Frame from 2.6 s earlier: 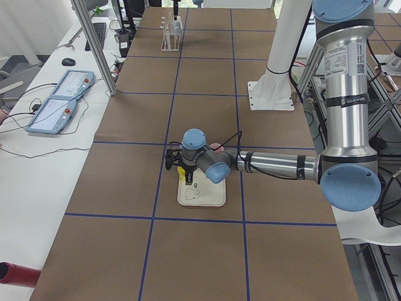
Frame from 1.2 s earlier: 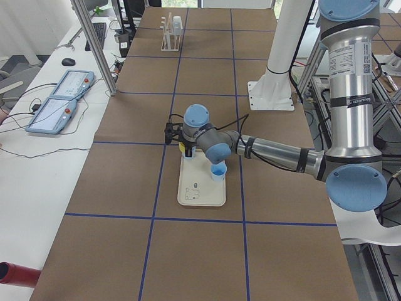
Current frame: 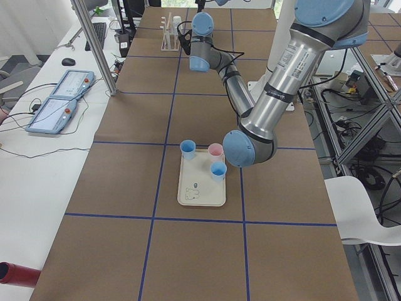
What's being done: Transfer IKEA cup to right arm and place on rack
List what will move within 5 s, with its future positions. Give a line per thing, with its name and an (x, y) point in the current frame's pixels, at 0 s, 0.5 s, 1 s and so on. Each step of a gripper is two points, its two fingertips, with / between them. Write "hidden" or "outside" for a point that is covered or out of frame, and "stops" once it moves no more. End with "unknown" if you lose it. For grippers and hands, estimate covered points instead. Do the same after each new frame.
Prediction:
yellow cup: hidden (211, 12) (211, 11) (211, 9) (211, 8) (211, 8) (211, 8) (208, 11) (202, 18) (195, 25) (184, 22)
robot's left gripper: (203, 45)/(203, 44) (214, 24)/(214, 24) (214, 15)/(214, 14) (215, 12)/(215, 12) (216, 13)/(215, 12) (216, 13)/(216, 13) (216, 14)/(216, 13) (219, 20)/(211, 10) (209, 45)/(201, 29) (187, 75)/(182, 57) (172, 100)/(170, 83)
robot's right gripper: (197, 6)/(199, 15) (209, 4)/(208, 17) outside/(209, 16) outside/(208, 18) outside/(209, 17) outside/(208, 16) outside/(209, 15) (209, 0)/(208, 14) (205, 5)/(204, 19) (195, 19)/(194, 28) (184, 21)/(183, 25)

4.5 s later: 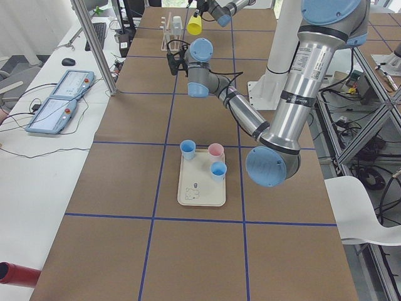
yellow cup: (195, 25) (183, 22) (180, 17) (180, 17) (181, 19) (182, 21) (180, 23) (177, 24) (176, 28) (177, 33) (177, 33)
robot's left gripper: (186, 77)/(181, 58) (171, 102)/(170, 85) (180, 134)/(180, 118) (184, 143)/(184, 127) (185, 143)/(185, 127) (185, 143)/(185, 127) (185, 143)/(185, 126) (185, 142)/(185, 126) (184, 142)/(184, 126) (187, 150)/(188, 135) (205, 172)/(207, 156)
robot's right gripper: (194, 19)/(193, 28) (184, 20)/(183, 24) (180, 16)/(179, 16) (184, 19)/(182, 17) (184, 22)/(182, 19) (182, 22)/(181, 19) (180, 23)/(178, 20) (176, 25)/(175, 22) (176, 28)/(174, 24) (176, 28)/(174, 23) (175, 25)/(173, 20)

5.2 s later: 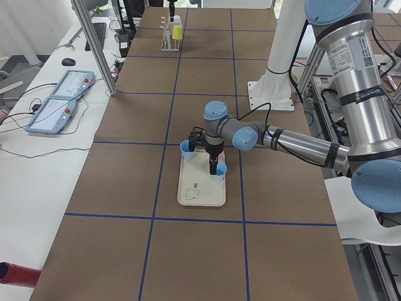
light blue cup: (218, 171) (218, 171) (218, 171) (219, 171) (219, 171) (206, 159) (198, 127) (195, 77) (197, 54) (200, 36) (203, 19)
robot's left gripper: (212, 174)/(214, 158) (219, 178)/(221, 163) (219, 180)/(221, 165) (219, 181)/(220, 169) (219, 176)/(219, 175) (209, 172)/(209, 171) (195, 133)/(195, 132) (197, 80)/(197, 80) (209, 52)/(208, 51) (208, 35)/(208, 35) (207, 26)/(206, 25)
robot's right gripper: (173, 24)/(172, 20) (176, 21)/(175, 17) (184, 19)/(184, 15) (185, 19)/(185, 15) (185, 19)/(185, 15) (185, 19)/(185, 15) (188, 17)/(188, 13) (194, 15)/(195, 13) (198, 20)/(200, 22) (203, 18)/(204, 24) (204, 7)/(205, 19)

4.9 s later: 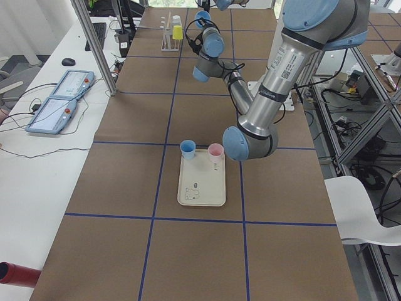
light blue cup: (202, 19) (204, 17) (206, 15) (207, 14) (208, 13) (210, 13) (210, 13) (211, 13) (208, 13) (196, 14) (185, 16)
robot's left gripper: (207, 26)/(207, 25) (206, 24)/(205, 23) (210, 20)/(210, 20) (213, 19)/(212, 18) (214, 18)/(214, 17) (215, 18)/(215, 18) (216, 18)/(215, 18) (216, 20)/(215, 19) (220, 27)/(209, 18) (209, 49)/(200, 34) (195, 70)/(189, 52)
robot's right gripper: (203, 9)/(205, 20) (205, 2)/(207, 17) (201, 1)/(203, 17) (202, 1)/(204, 18) (204, 2)/(206, 18) (204, 2)/(205, 18) (204, 4)/(206, 19) (204, 5)/(205, 17) (205, 4)/(205, 16) (201, 7)/(200, 18) (186, 12)/(185, 18)

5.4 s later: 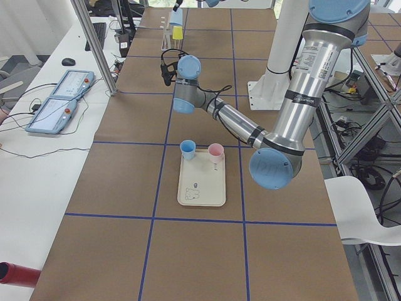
light blue cup: (176, 17) (169, 15) (165, 14) (161, 15) (158, 16) (159, 19) (161, 24) (162, 27) (163, 30) stops
robot's left gripper: (186, 82)/(182, 63) (181, 97)/(179, 78) (173, 111)/(173, 93) (164, 123)/(167, 105) (162, 124)/(167, 108) (165, 127)/(170, 112) (166, 129)/(171, 113) (179, 142)/(183, 126) (201, 152)/(203, 137) (212, 159)/(214, 145) (214, 164)/(216, 151)
robot's right gripper: (174, 13)/(173, 15) (166, 13)/(166, 11) (162, 13)/(162, 9) (157, 13)/(158, 9) (154, 16)/(155, 12) (155, 20)/(156, 16) (157, 24)/(157, 20) stops

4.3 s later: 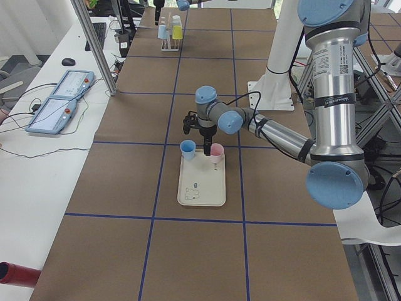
pink cup: (216, 152) (216, 152) (218, 152) (222, 151) (212, 133) (202, 115) hidden hidden hidden hidden (217, 21)
robot's left gripper: (208, 156)/(210, 141) (213, 161)/(216, 147) (216, 164)/(217, 153) (223, 157)/(223, 155) (215, 137)/(215, 137) (205, 118)/(205, 118) (205, 94)/(205, 94) (211, 66)/(211, 66) (208, 48)/(208, 47) (207, 35)/(207, 35) (220, 29)/(220, 29)
robot's right gripper: (157, 27)/(159, 21) (157, 26)/(157, 20) (157, 24)/(158, 18) (157, 22)/(158, 17) (156, 18)/(157, 13) (161, 17)/(164, 14) (174, 25)/(177, 25) (193, 31)/(194, 35) (210, 22)/(208, 33) (216, 16)/(213, 30) (216, 13)/(214, 29)

